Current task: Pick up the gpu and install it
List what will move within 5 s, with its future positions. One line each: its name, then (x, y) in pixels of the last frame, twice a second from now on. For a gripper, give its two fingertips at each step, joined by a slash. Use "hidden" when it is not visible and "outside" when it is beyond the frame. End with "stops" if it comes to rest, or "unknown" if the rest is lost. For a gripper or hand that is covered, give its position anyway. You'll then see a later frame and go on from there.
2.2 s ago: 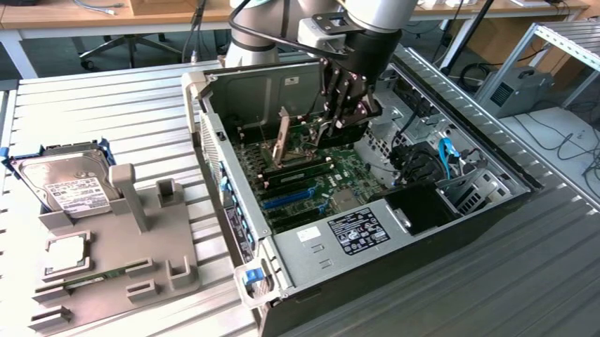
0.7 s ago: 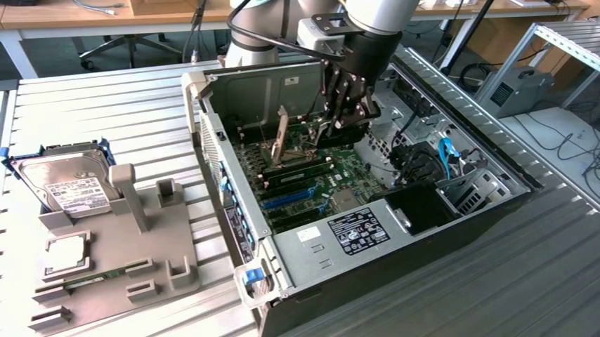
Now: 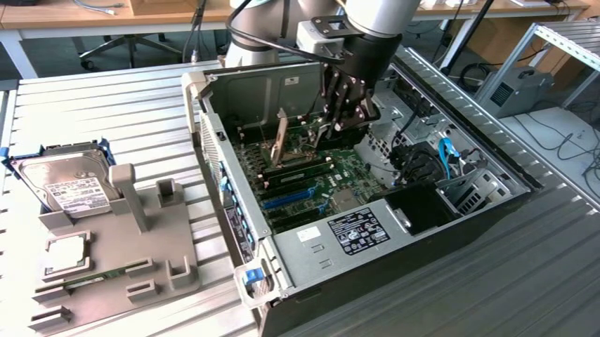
black graphics card with metal bracket: (323, 139) (323, 140) (323, 140) (323, 141) (323, 142) (323, 143) (324, 147) (324, 150) stops
gripper: (329, 127)/(333, 134) (328, 128)/(333, 136) (328, 130)/(333, 137) (328, 130)/(333, 138) (328, 131)/(333, 138) (329, 132)/(333, 140) (329, 136)/(334, 143) (330, 139)/(334, 146) stops

